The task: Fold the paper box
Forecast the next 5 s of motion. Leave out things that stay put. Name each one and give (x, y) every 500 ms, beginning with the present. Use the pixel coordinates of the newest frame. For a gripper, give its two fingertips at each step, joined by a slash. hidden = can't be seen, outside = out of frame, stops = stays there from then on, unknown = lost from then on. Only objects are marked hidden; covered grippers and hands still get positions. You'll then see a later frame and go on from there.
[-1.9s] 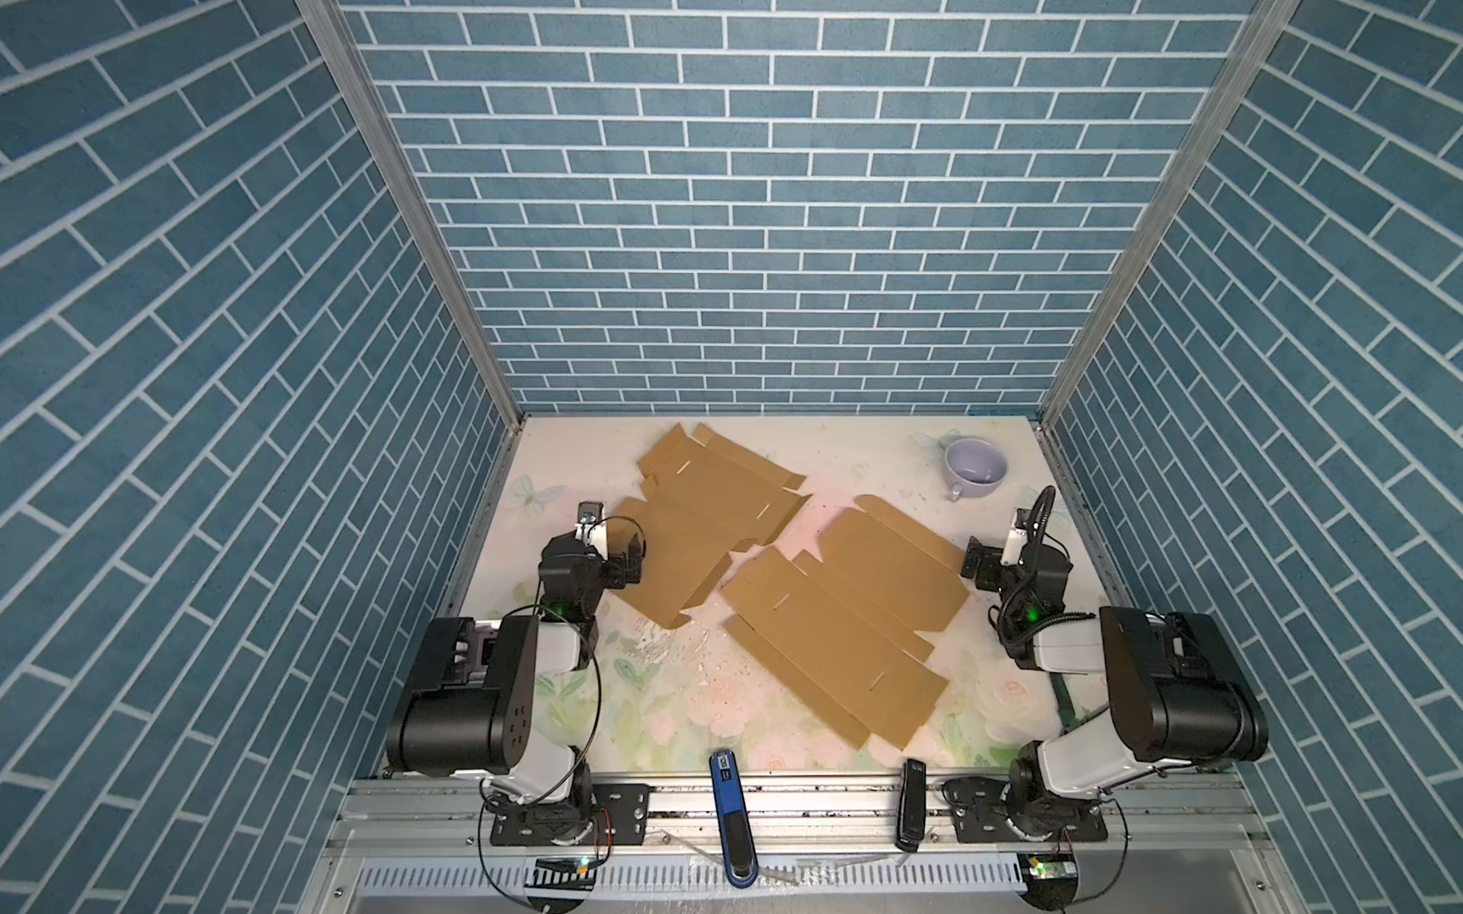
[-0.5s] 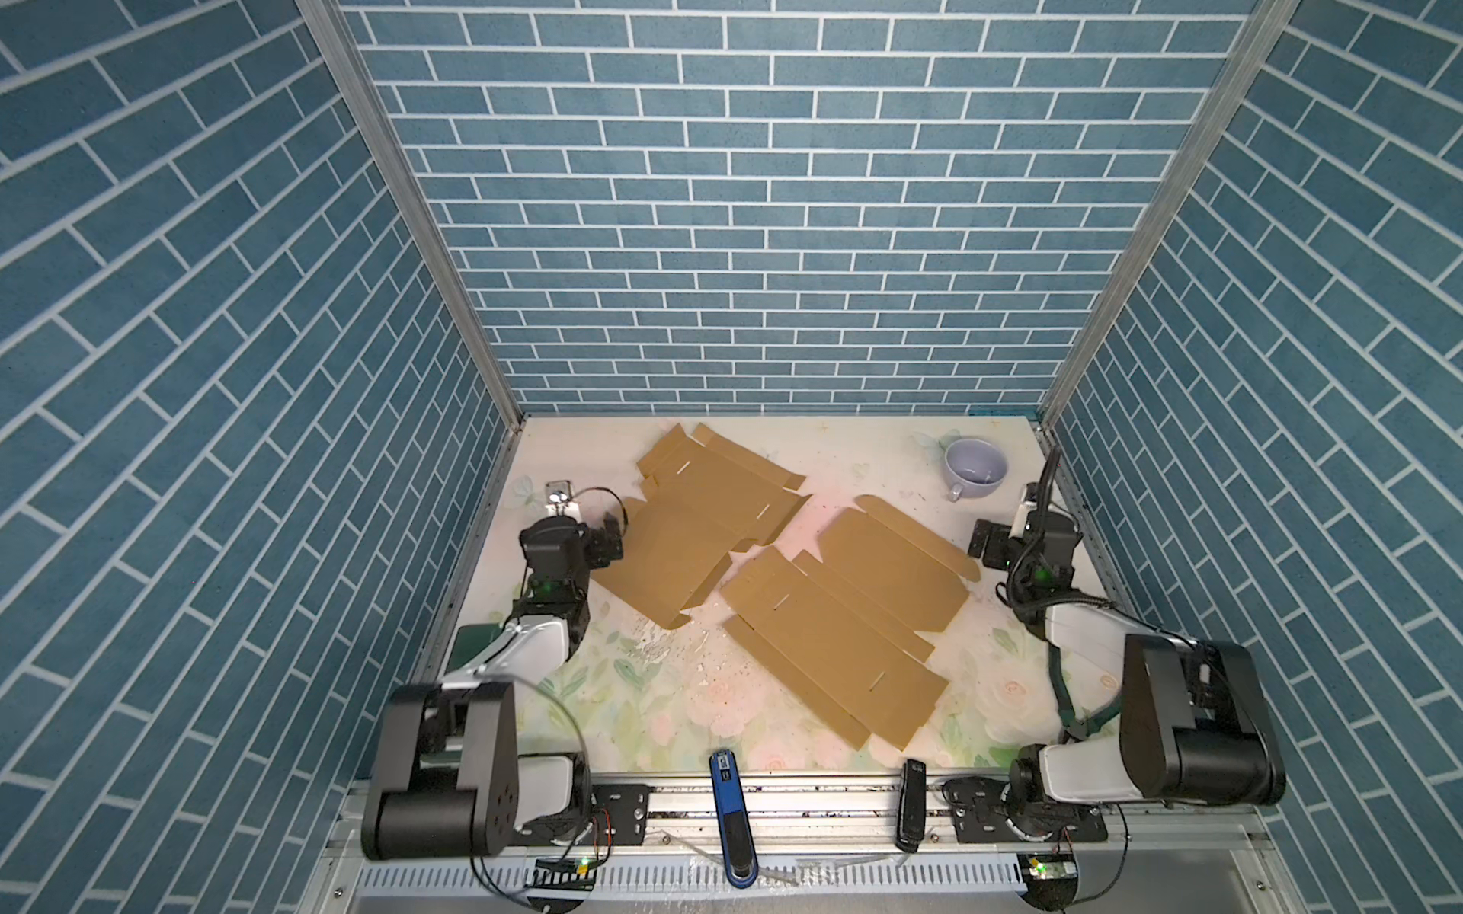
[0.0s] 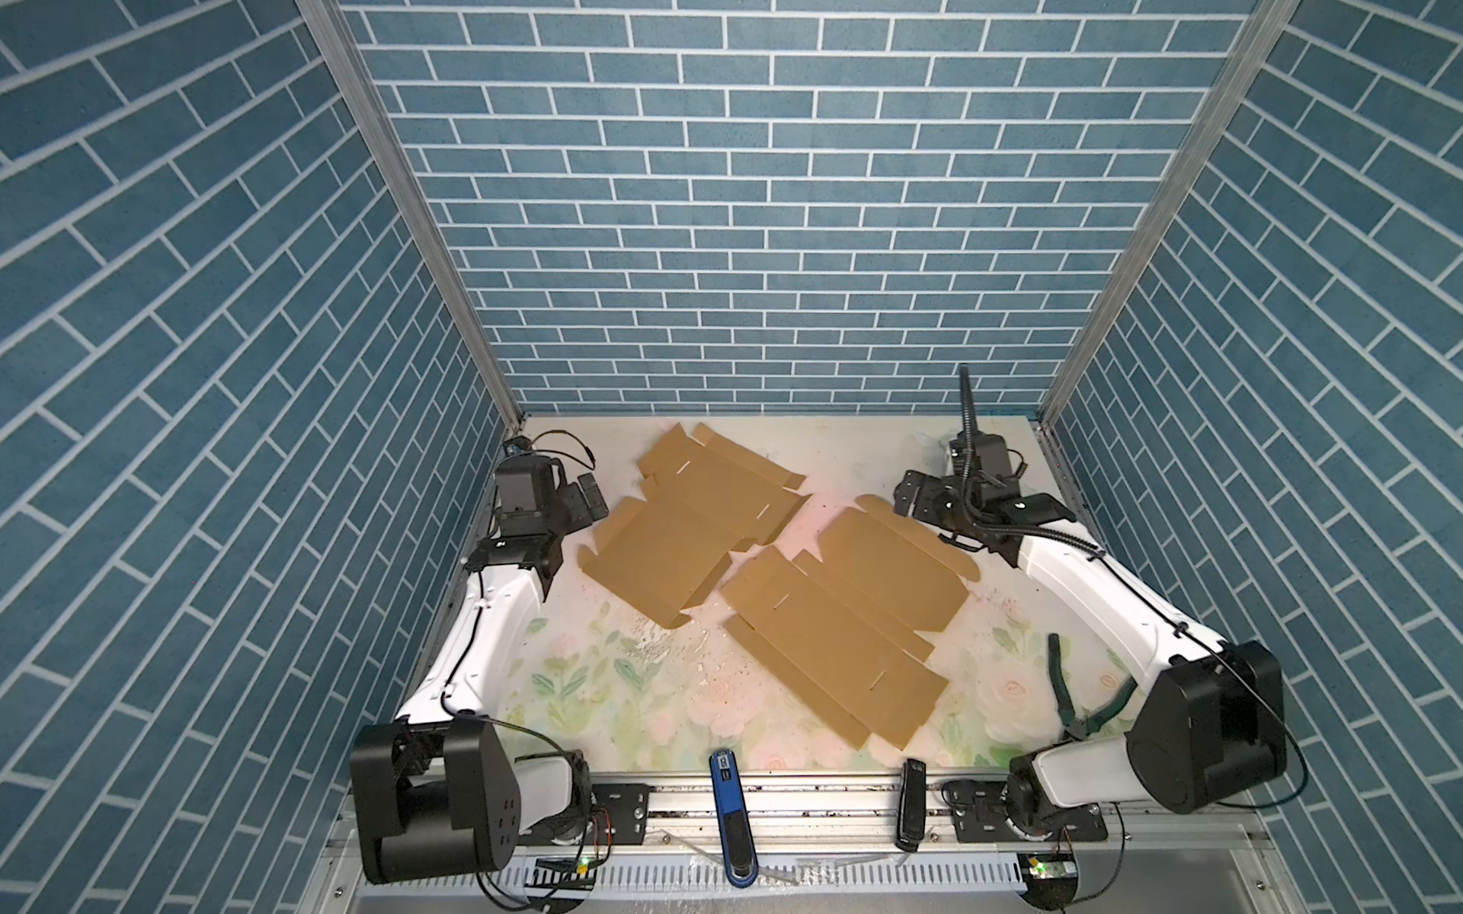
brown cardboard box blank: (693, 523) (693, 523) (693, 523) (682, 532) (673, 517) (694, 525) (736, 545) (752, 558) stops
robot's left gripper: (532, 507)/(589, 485) (562, 530)/(614, 506) (568, 534)/(618, 508) (571, 537)/(621, 512) (563, 508)/(615, 483) (568, 491)/(622, 470) (626, 498)/(666, 480) (660, 500)/(694, 490) (663, 510)/(686, 505) (674, 507)/(682, 505) (674, 505)/(674, 505)
robot's right gripper: (901, 491)/(953, 509) (806, 507)/(835, 520) (779, 509)/(797, 519) (776, 509)/(777, 509) (753, 476)/(754, 476) (782, 465)/(783, 465) (832, 476)/(833, 476) (834, 495)/(835, 495) stops

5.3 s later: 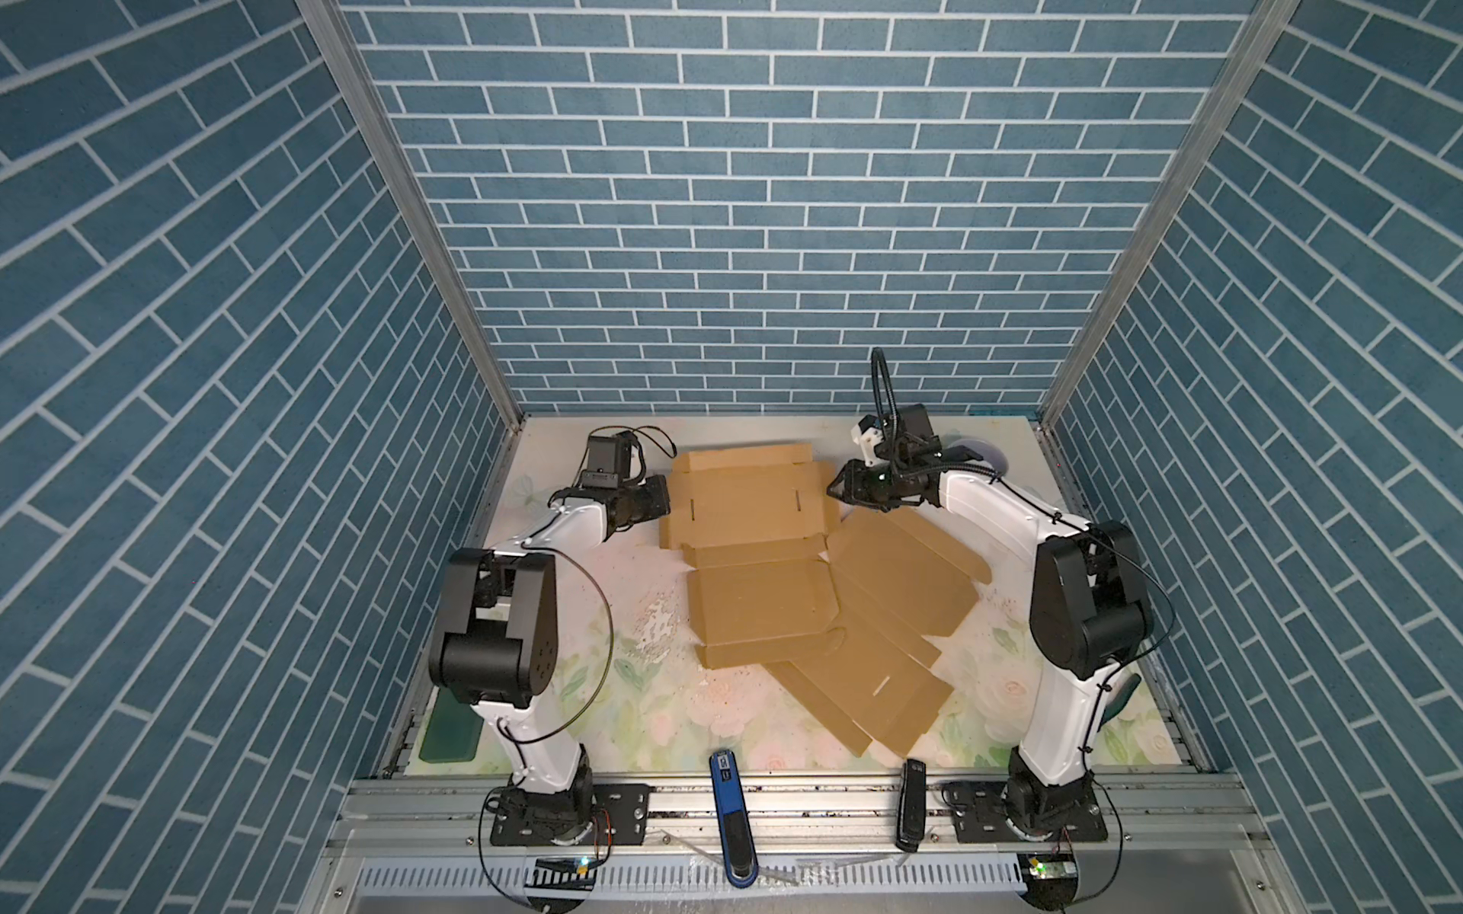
robot's left gripper: (663, 498)/(664, 498) (656, 499)/(656, 498) (653, 511)/(653, 511) (661, 512)/(661, 512) (665, 509)/(665, 509) (663, 509)/(663, 509) (662, 511)/(663, 511) (667, 511)/(668, 511) (666, 511)/(671, 511) (651, 511)/(667, 511) (636, 531)/(653, 529)
robot's right gripper: (829, 491)/(843, 493) (805, 446)/(824, 462) (761, 438)/(776, 467) (752, 412)/(763, 443) (752, 425)/(764, 455) (751, 437)/(759, 458) (754, 449)/(758, 459) (755, 458)/(759, 468) stops

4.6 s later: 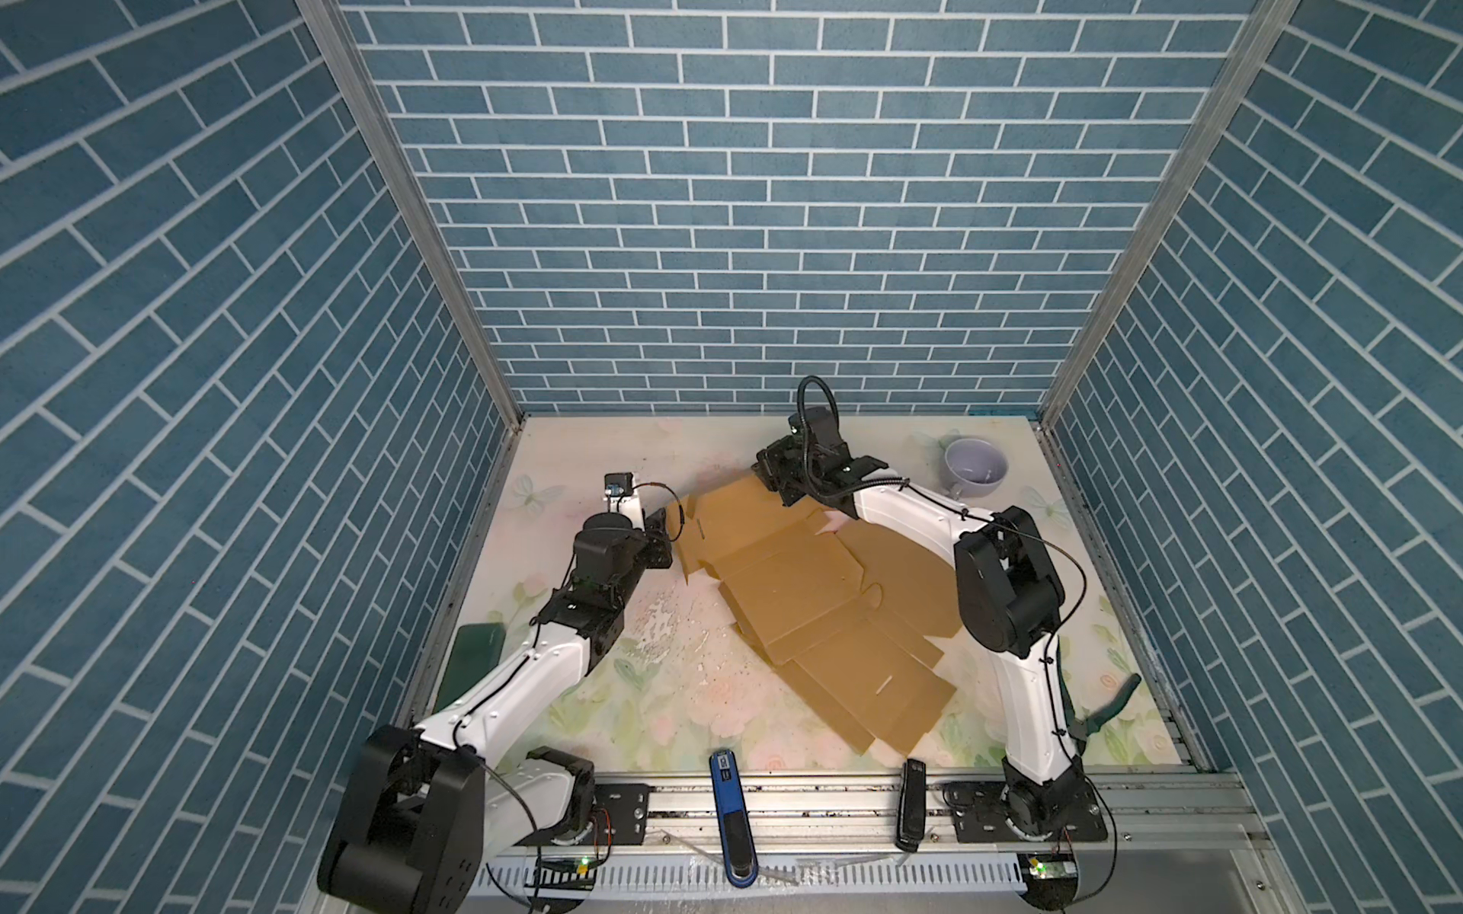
brown cardboard box blank: (775, 558) (779, 564) (777, 564) (782, 563) (788, 562) (792, 561) (797, 559) (804, 558) stops
robot's left gripper: (645, 512)/(663, 511) (636, 535)/(652, 533) (628, 536)/(644, 533) (660, 536)/(671, 535) (690, 531)/(699, 532) (697, 532)/(707, 533) (703, 533)/(713, 534) (713, 536)/(725, 538) (713, 541)/(729, 542) (706, 547)/(727, 548) (712, 553)/(734, 554)

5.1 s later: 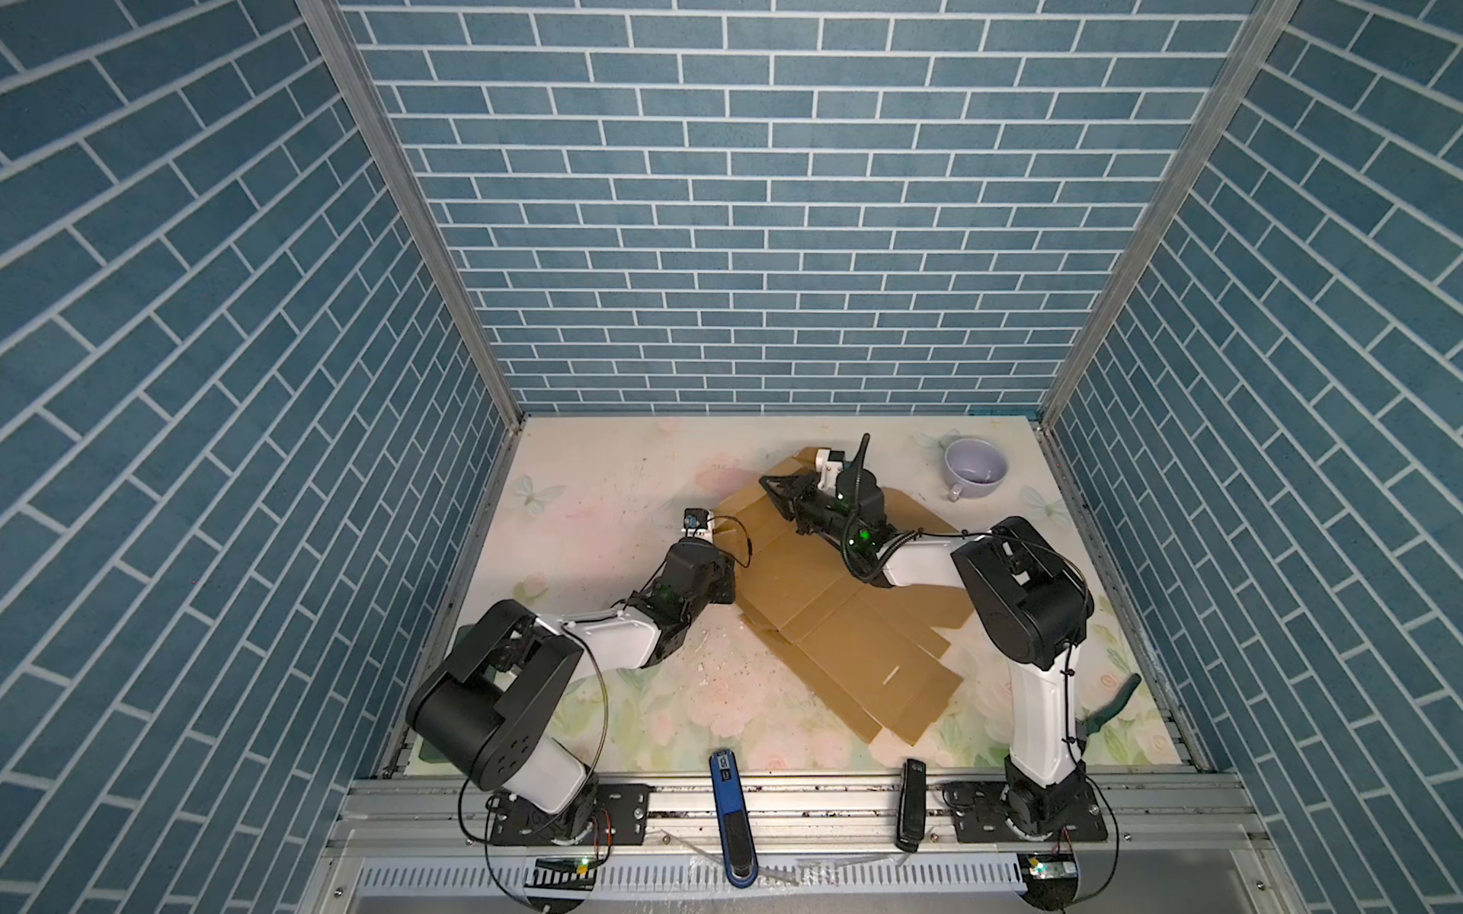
brown cardboard box blank: (814, 562) (814, 561) (814, 560) (811, 560) (806, 560) (797, 561) (783, 563) (772, 568) (769, 574) stops
robot's left gripper: (711, 558)/(733, 558) (714, 553)/(733, 553) (716, 542)/(729, 542) (717, 539)/(719, 539) (716, 538)/(718, 538) (712, 534)/(714, 534) (694, 533)/(695, 533) (693, 538)/(695, 538) (697, 539)/(698, 539) (691, 539)/(698, 540) (680, 535)/(696, 535)

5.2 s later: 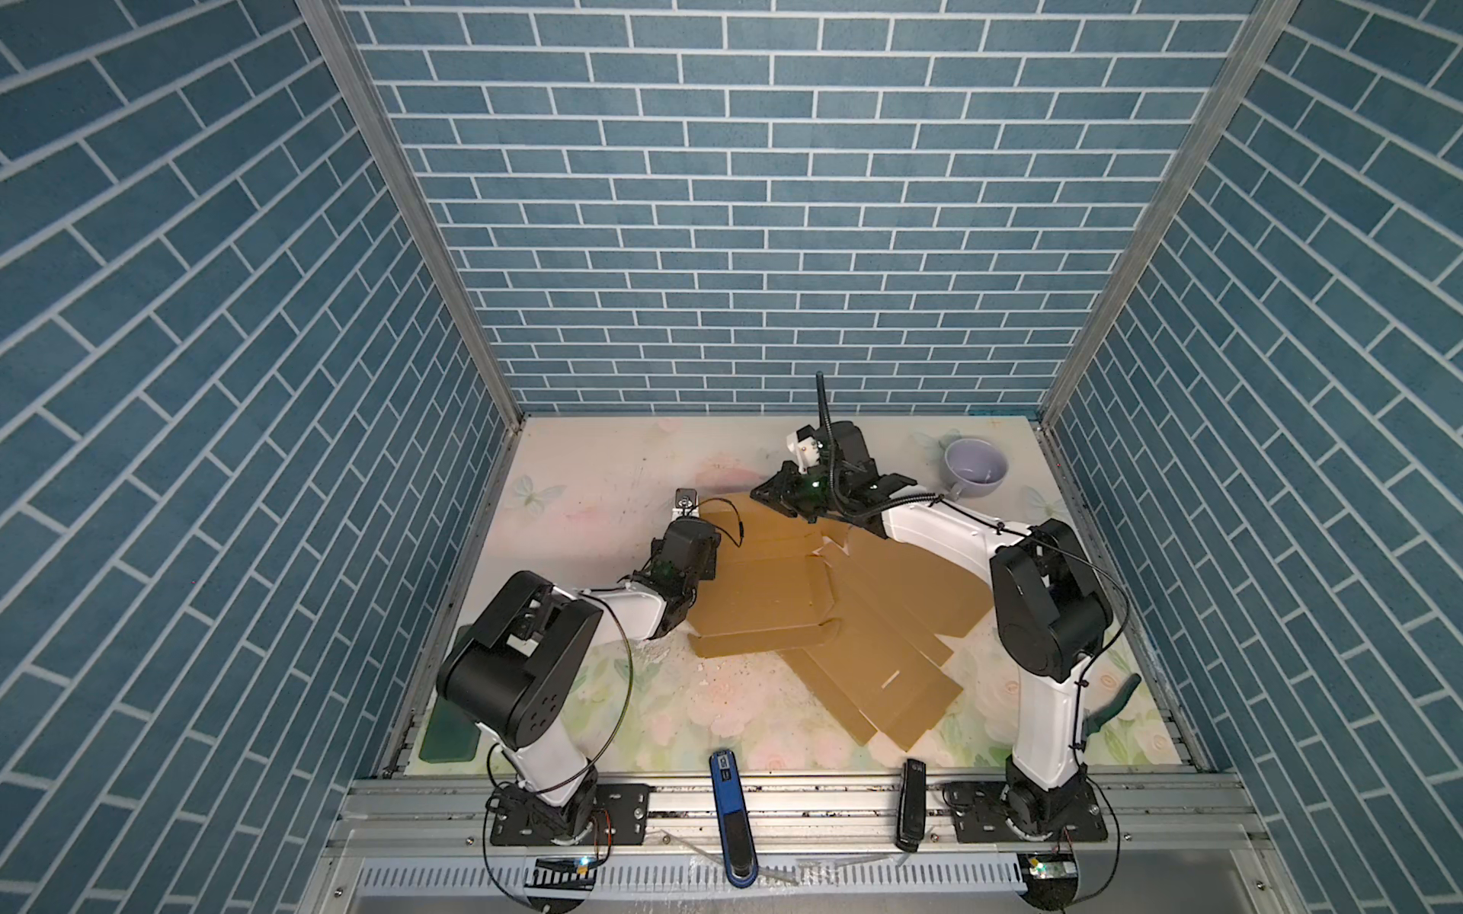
robot's left gripper: (681, 534)/(695, 535) (689, 526)/(691, 526) (691, 526)/(692, 526) (673, 527)/(674, 527) (657, 528)/(659, 528) (662, 530)/(664, 530) stops
robot's right gripper: (752, 494)/(752, 495) (751, 494)/(752, 494) (785, 465)/(794, 471) (832, 471)/(846, 478) (838, 484)/(851, 490) (822, 479)/(835, 482) (802, 493)/(815, 494) (795, 496)/(807, 495) (792, 503)/(806, 503) (788, 516)/(803, 515) (788, 523)/(805, 521)

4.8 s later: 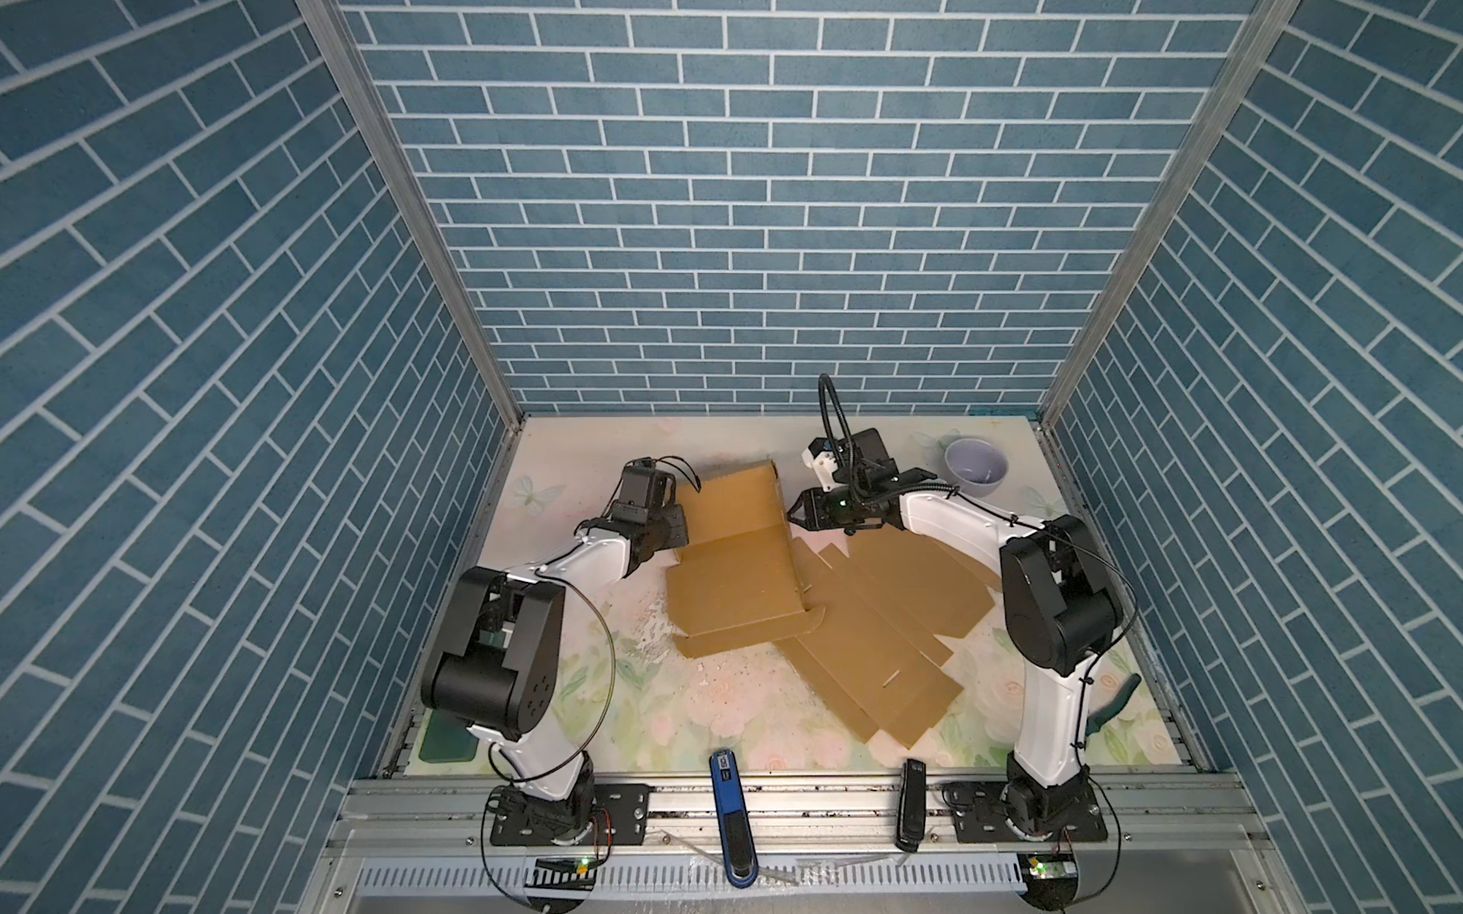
robot's right gripper: (787, 517)/(803, 515) (792, 531)/(809, 529) (801, 534)/(819, 531) (805, 537)/(824, 535) (805, 560)/(824, 558) (811, 570)/(829, 567) (851, 529)/(870, 528) (825, 495)/(842, 494) (798, 501)/(815, 495) (786, 492)/(802, 485) (777, 489)/(792, 482)

